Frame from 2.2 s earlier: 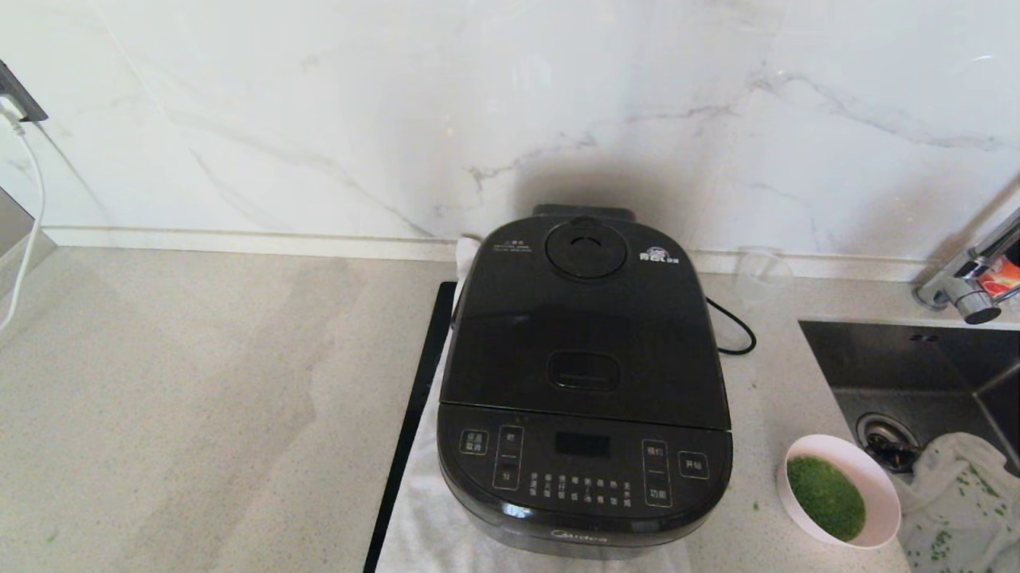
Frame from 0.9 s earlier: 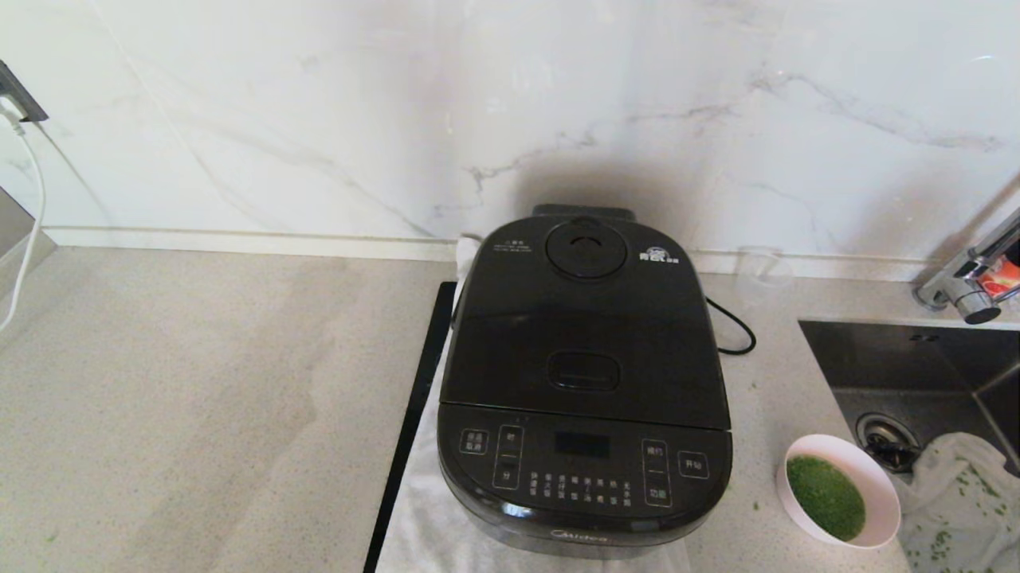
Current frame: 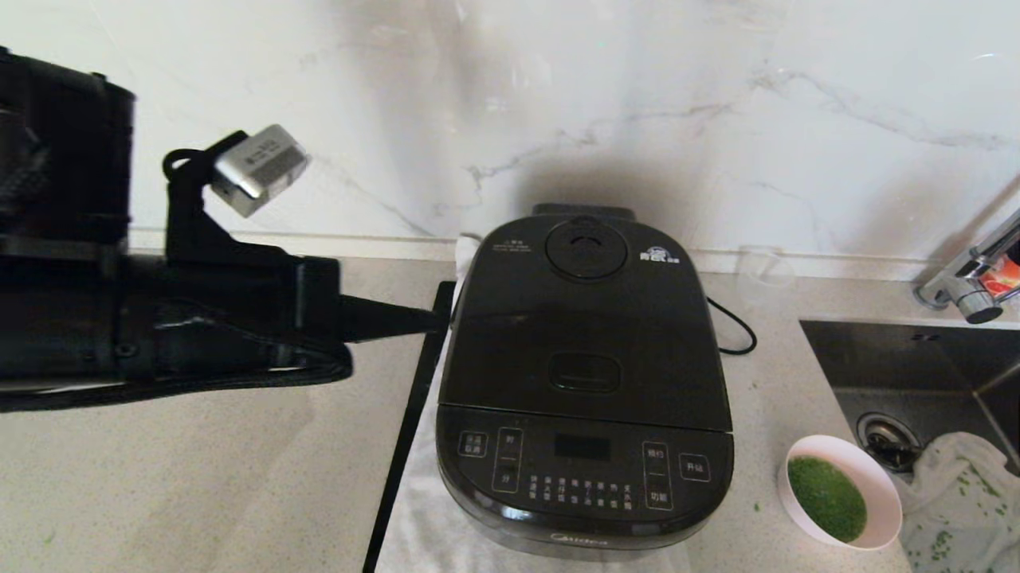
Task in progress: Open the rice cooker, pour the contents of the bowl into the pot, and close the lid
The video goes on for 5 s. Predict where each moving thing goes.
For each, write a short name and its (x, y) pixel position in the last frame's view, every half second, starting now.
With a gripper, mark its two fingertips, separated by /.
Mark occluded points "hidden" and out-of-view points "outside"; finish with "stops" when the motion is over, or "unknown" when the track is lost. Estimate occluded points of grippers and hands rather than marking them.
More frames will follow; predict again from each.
black rice cooker lid: (585, 322) (585, 322) (585, 322) (585, 322) (589, 312) (609, 208) (617, 149) (618, 131) stops
robot's left gripper: (433, 328)/(434, 328) (516, 368)/(517, 369) (553, 384)/(554, 384) (578, 380)/(579, 380) (578, 354)/(580, 355) (537, 206)/(539, 205) outside (280, 478)/(280, 478) (461, 401)/(462, 401) (555, 292)/(557, 291) (581, 235)/(582, 235)

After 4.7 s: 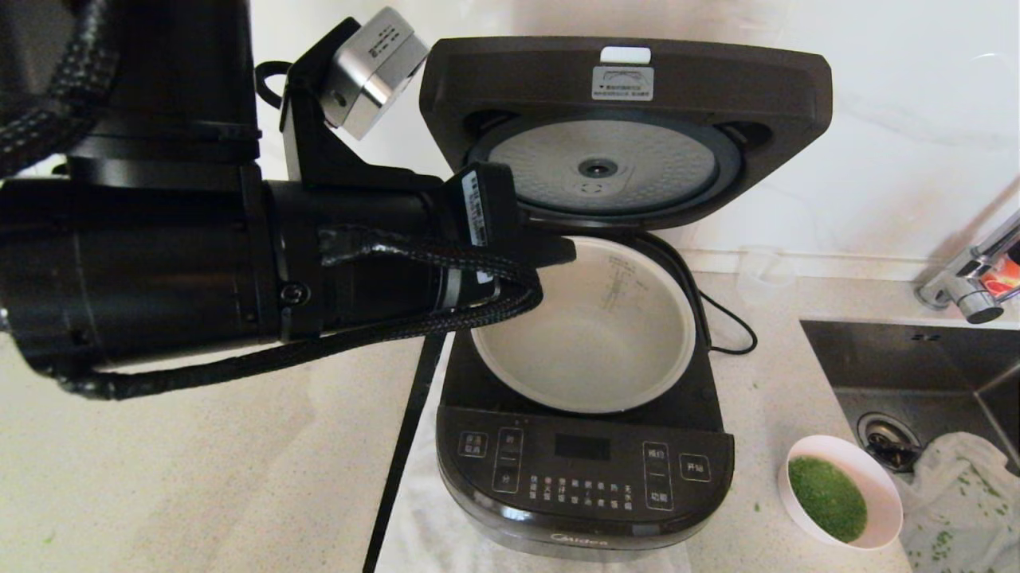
black rice cooker lid: (618, 131) (618, 131) (618, 129) (618, 115) (617, 103) stops
robot's left gripper: (570, 263)/(572, 263) (591, 215)/(592, 215) (593, 175)/(594, 175) (592, 131)/(594, 131) (591, 112)/(592, 112) (582, 81)/(583, 81) (579, 114)/(580, 113) (451, 241)/(453, 241) (42, 310)/(44, 309) outside outside

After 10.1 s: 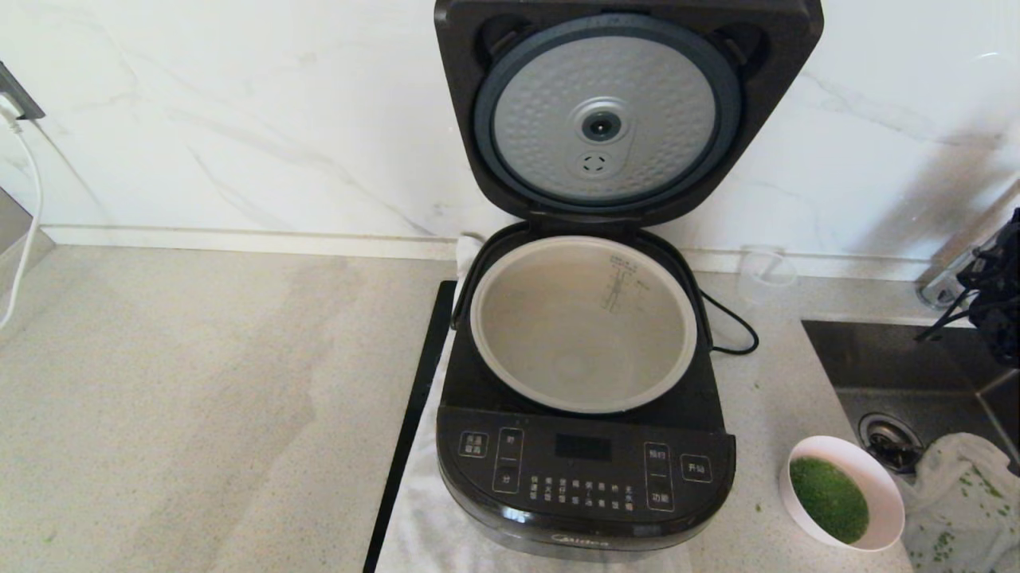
robot's right gripper: outside outside outside outside outside (1009, 235)/(1011, 236) (934, 397)/(936, 398) outside outside outside (867, 571)/outside

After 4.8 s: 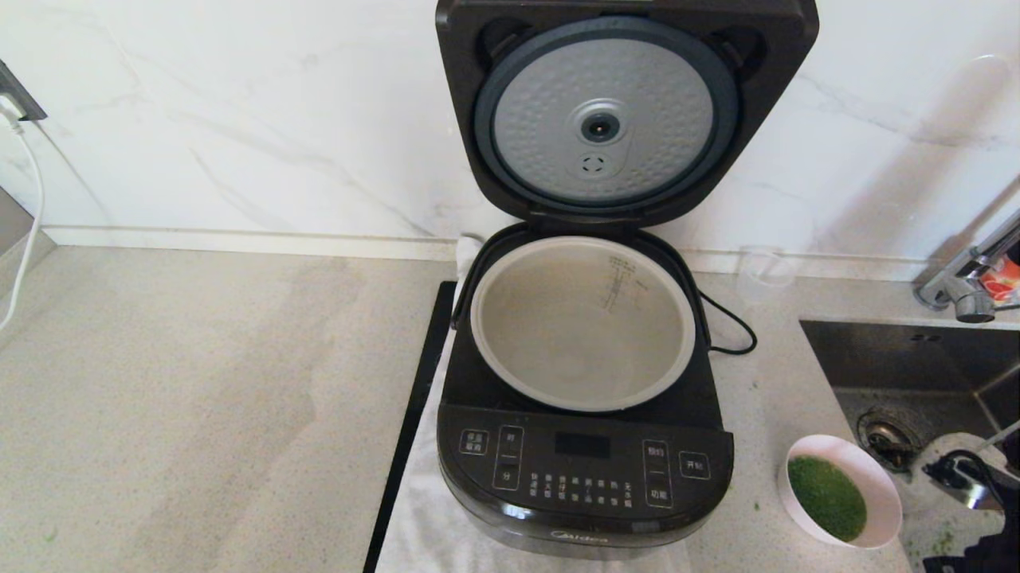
pink bowl of chopped greens: (840, 492) (840, 492) (840, 492) (840, 492) (840, 492) (841, 492) (843, 492) (846, 487) (874, 443) (964, 414) hidden
robot's right gripper: outside (864, 564)/outside (861, 498)/(944, 525) (850, 485)/(929, 514) (840, 491)/(917, 520) (834, 492)/(911, 520) (855, 498)/(891, 511) (872, 501)/(874, 502) (895, 466)/(898, 467) (992, 435)/(994, 436) outside

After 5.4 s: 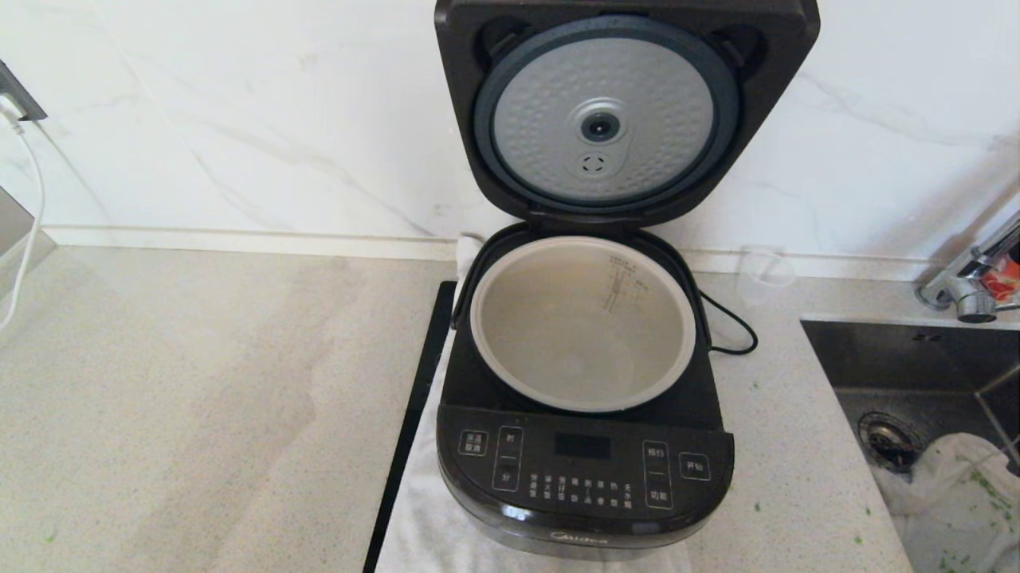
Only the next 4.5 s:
pink bowl of chopped greens: hidden hidden hidden (1012, 374) (945, 353) (878, 332) (813, 316) (749, 300) (683, 292) (630, 299)
robot's right gripper: outside outside outside outside (988, 389)/(990, 391) (903, 362)/(905, 363) (837, 343)/(839, 344) (790, 311)/(792, 312) (715, 314)/(718, 315) (664, 321)/(666, 322)

